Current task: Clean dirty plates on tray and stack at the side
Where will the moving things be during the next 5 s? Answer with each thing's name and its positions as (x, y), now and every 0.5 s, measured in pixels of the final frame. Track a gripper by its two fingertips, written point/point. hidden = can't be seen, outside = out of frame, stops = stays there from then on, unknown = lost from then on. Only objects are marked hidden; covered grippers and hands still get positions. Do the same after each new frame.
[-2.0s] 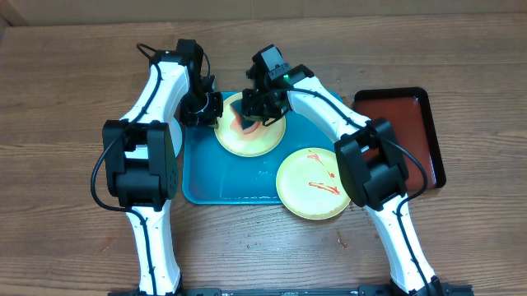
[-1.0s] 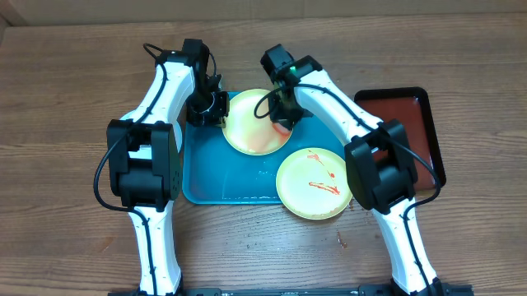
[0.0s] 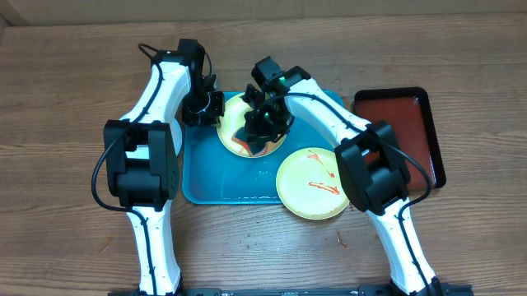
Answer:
yellow plate with smeared sauce: (252, 125) (255, 123) (251, 125) (252, 127) (253, 127) (253, 120) (240, 118) (228, 117) (210, 107) (199, 101) (190, 95)
pink and green sponge: (250, 141) (276, 121) (259, 120) (245, 142) (247, 143) (279, 86) (289, 85) (299, 84) (316, 84) (321, 87) (324, 90)
robot's left gripper: (219, 125)/(219, 125) (222, 125)/(222, 125) (218, 125)/(218, 125) (218, 125)/(218, 125) (220, 125)/(220, 125) (218, 116)/(218, 116) (205, 107)/(206, 107) (193, 111)/(193, 111) (178, 98)/(178, 98) (177, 101)/(177, 101) (172, 96)/(172, 96)
robot's right gripper: (253, 144)/(253, 143) (287, 116)/(287, 116) (252, 117)/(252, 117) (242, 152)/(242, 152) (248, 142)/(248, 142) (282, 87)/(282, 87) (286, 85)/(287, 85) (302, 83)/(302, 83) (323, 85)/(323, 85) (324, 88)/(324, 88) (325, 89)/(325, 89)

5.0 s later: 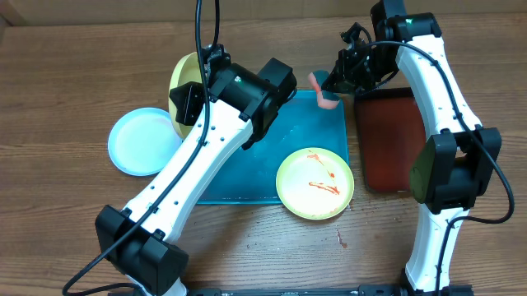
yellow plate with smeared sauce: (190, 95) (180, 114) (153, 113) (145, 129) (145, 141) stops
yellow plate with red streaks: (315, 183) (315, 183) (315, 183) (315, 183) (315, 183) (315, 183) (315, 183) (316, 183) (302, 160) (284, 151) (278, 156)
pink and green sponge: (324, 90) (325, 91) (325, 92) (326, 94) (326, 95) (326, 95) (326, 95) (327, 97) (324, 98) (306, 106) (297, 110)
robot's left gripper: (172, 96)/(172, 96) (157, 108)/(157, 108) (110, 123)/(110, 123) (112, 146)/(112, 146) (104, 162)/(114, 154) (167, 130)/(180, 125) (264, 146)/(277, 144) (277, 174)/(287, 173) (274, 160)/(274, 160) (241, 141)/(252, 144) (238, 169)/(247, 168)
robot's right gripper: (325, 89)/(325, 89) (326, 92)/(326, 92) (326, 92)/(326, 92) (326, 93)/(326, 93) (326, 94)/(326, 94) (326, 94)/(326, 94) (326, 94)/(326, 94) (328, 97)/(328, 97) (327, 97)/(327, 97) (302, 107)/(302, 107) (300, 107)/(300, 107)

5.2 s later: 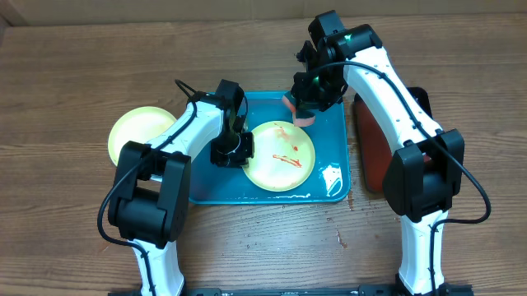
yellow plate with red streaks: (278, 156) (273, 153) (271, 153) (270, 152) (268, 149) (265, 145) (263, 143) (262, 147) (263, 155) (261, 153) (260, 150)
pink and green sponge: (299, 109) (291, 122) (283, 129) (274, 129) (273, 131) (277, 133) (271, 132) (266, 136) (285, 156) (268, 166) (263, 160)
robot's left gripper: (245, 166)/(247, 166) (238, 157)/(238, 157) (236, 157)/(237, 157) (236, 157)/(236, 157) (233, 155)/(233, 155) (233, 155)/(233, 155) (230, 154)/(230, 154) stops
robot's right gripper: (300, 107)/(300, 107) (292, 117)/(292, 117) (282, 131)/(283, 130) (274, 128)/(274, 128) (274, 153)/(274, 153) (293, 139)/(294, 139) (266, 122)/(266, 122) (266, 132)/(266, 132) (285, 152)/(285, 152) (260, 179)/(260, 179) (282, 142)/(282, 142)

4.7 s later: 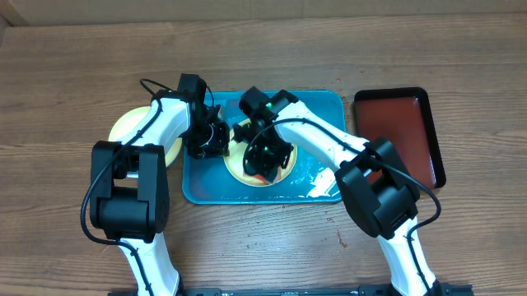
pink and green sponge: (262, 170) (264, 153) (266, 138) (272, 136) (266, 129) (257, 122) (274, 139) (260, 138) (257, 143) (271, 155) (268, 145)
robot's right gripper: (265, 171)/(265, 171) (287, 129)/(287, 129) (253, 139)/(253, 139) (267, 135)/(267, 135) (288, 127)/(288, 127) (259, 119)/(259, 119) (278, 134)/(278, 134) (265, 125)/(265, 125) (241, 156)/(241, 156) (275, 157)/(275, 157) (287, 129)/(287, 129)

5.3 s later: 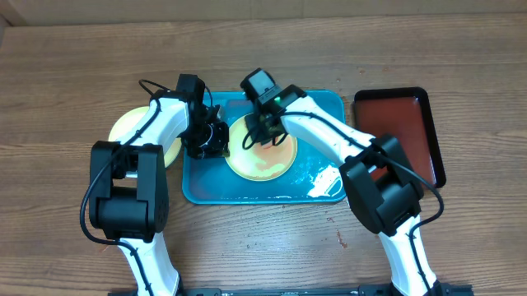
yellow plate with red streaks: (261, 146) (260, 149) (262, 150) (261, 146) (260, 149) (260, 152) (258, 148) (250, 131) (227, 111) (224, 89) (224, 80)
pink and green sponge: (263, 135) (253, 152) (274, 153) (281, 137) (263, 140) (262, 163) (286, 146) (323, 103) (340, 92) stops
robot's left gripper: (228, 155)/(228, 155) (228, 155)/(228, 155) (228, 155)/(228, 155) (228, 155)/(228, 155) (227, 155)/(227, 155) (227, 155)/(227, 155) (226, 154)/(226, 154) (217, 128)/(217, 128) (190, 107)/(190, 107) (194, 89)/(194, 89) (201, 79)/(202, 79)
robot's right gripper: (261, 132)/(261, 132) (247, 160)/(247, 160) (271, 157)/(271, 157) (287, 130)/(287, 130) (258, 137)/(258, 137) (260, 172)/(260, 172) (289, 147)/(289, 147) (323, 97)/(323, 97) (342, 92)/(342, 92) stops

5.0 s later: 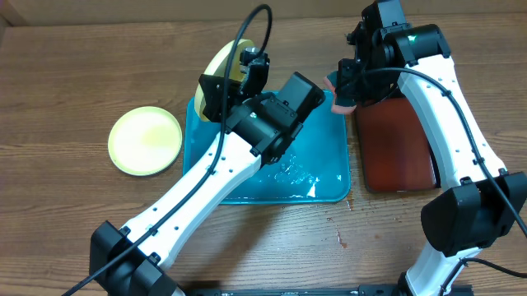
yellow plate with red streaks: (224, 80) (226, 80) (230, 102) (184, 106) (133, 135) (144, 140) stops
pink and green sponge: (340, 93) (340, 93) (340, 93) (340, 93) (340, 93) (340, 93) (366, 94) (386, 103) (389, 133) (393, 138) (390, 137)
robot's left gripper: (201, 79)/(202, 79) (201, 77)/(201, 77) (212, 104)/(212, 104) (145, 118)/(145, 118) (105, 157)/(105, 157) (112, 163)/(118, 157) (126, 142)/(139, 132) (182, 111)/(204, 108) (189, 107)/(216, 105) (182, 107)/(221, 105) (182, 107)/(221, 104)
robot's right gripper: (342, 92)/(342, 92) (342, 92)/(342, 92) (342, 93)/(342, 93) (342, 93)/(342, 93) (342, 93)/(342, 93) (342, 93)/(342, 93) (352, 94)/(352, 94) (393, 97)/(393, 97) (388, 135)/(388, 135) (378, 141)/(407, 141) (398, 80)/(447, 80)

